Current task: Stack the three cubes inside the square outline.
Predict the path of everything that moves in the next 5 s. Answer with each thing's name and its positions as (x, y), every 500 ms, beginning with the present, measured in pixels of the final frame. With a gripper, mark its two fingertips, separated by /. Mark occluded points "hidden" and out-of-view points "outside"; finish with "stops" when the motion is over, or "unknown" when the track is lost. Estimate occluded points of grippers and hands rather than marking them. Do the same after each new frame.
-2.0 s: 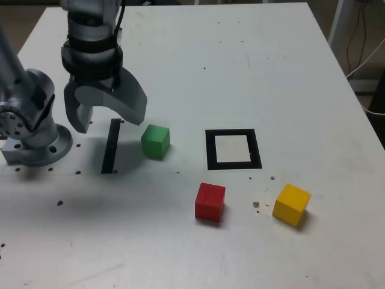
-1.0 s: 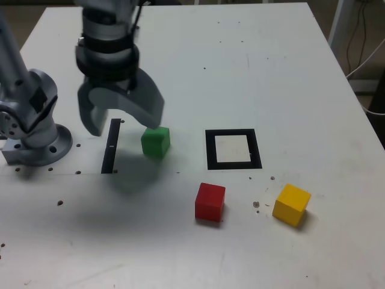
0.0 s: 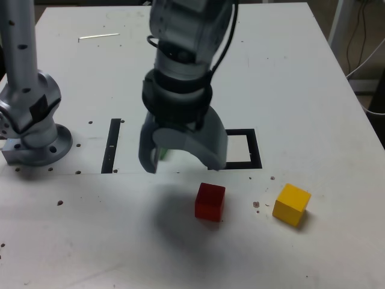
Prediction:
red cube: (210, 202) (210, 202) (210, 202) (210, 202) (209, 202) (205, 201) (203, 193) (209, 156) (222, 133) (229, 132) (232, 138)
gripper: (215, 174)/(157, 160) (227, 188)/(169, 174) (237, 204)/(180, 189) (233, 213)/(188, 200) (211, 206)/(190, 200) (211, 209)/(190, 203) (210, 205)/(189, 199) (219, 159)/(198, 155) (229, 135)/(209, 134) (236, 137)/(217, 136) (240, 145)/(221, 143)

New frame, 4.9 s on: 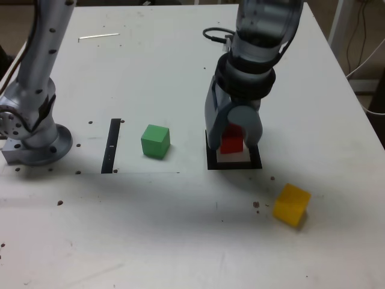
red cube: (232, 137) (235, 143) (236, 146) (234, 145) stops
gripper: (239, 142)/(220, 141) (248, 149)/(222, 147) (264, 155)/(218, 150) (260, 137)/(210, 132) (277, 115)/(219, 109) (303, 150)/(242, 134) (316, 178)/(257, 154) (333, 202)/(272, 175) (325, 221)/(267, 191) (308, 221)/(274, 203) (295, 213)/(276, 203)

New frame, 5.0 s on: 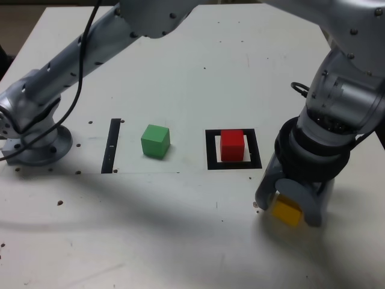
yellow cube: (291, 205) (283, 204) (271, 157) (236, 130) (224, 121) (228, 124) (232, 127) (233, 129) stops
gripper: (295, 213)/(276, 203) (293, 213)/(274, 203) (284, 165)/(263, 158) (243, 130)/(223, 126) (232, 121)/(213, 118) (238, 130)/(219, 128) (240, 134)/(221, 132) (257, 138)/(221, 134) (268, 138)/(215, 131) (253, 108)/(198, 104) (220, 106)/(164, 99)

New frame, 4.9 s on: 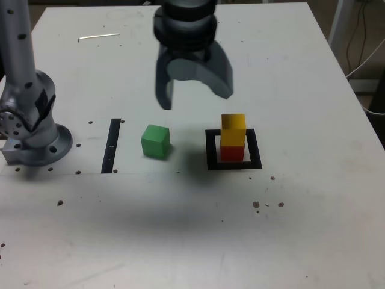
green cube: (156, 141) (156, 141) (156, 141) (156, 141) (156, 141) (156, 141) (156, 141) (156, 141) (154, 141) (153, 133) (155, 123)
gripper: (227, 106)/(172, 99) (190, 117)/(135, 106) (184, 125)/(130, 111) (180, 136)/(130, 114) (180, 145)/(131, 122) (180, 150)/(132, 129) (183, 158)/(137, 137) (168, 159)/(138, 146) (154, 151)/(142, 146) (152, 150)/(140, 145) (158, 135)/(144, 130)

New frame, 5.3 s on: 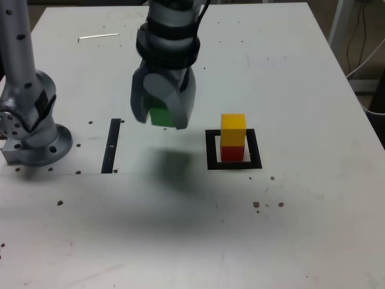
green cube: (164, 110) (187, 102) (211, 100) (222, 101) (230, 105) (236, 110) stops
gripper: (168, 123)/(154, 118) (194, 116)/(179, 113) (216, 113)/(201, 111) (228, 114)/(212, 111) (234, 118)/(219, 115) (253, 125)/(225, 120) (267, 130)/(218, 120) (274, 110)/(217, 100) (222, 87)/(163, 81) (167, 104)/(111, 96) (144, 123)/(90, 116)

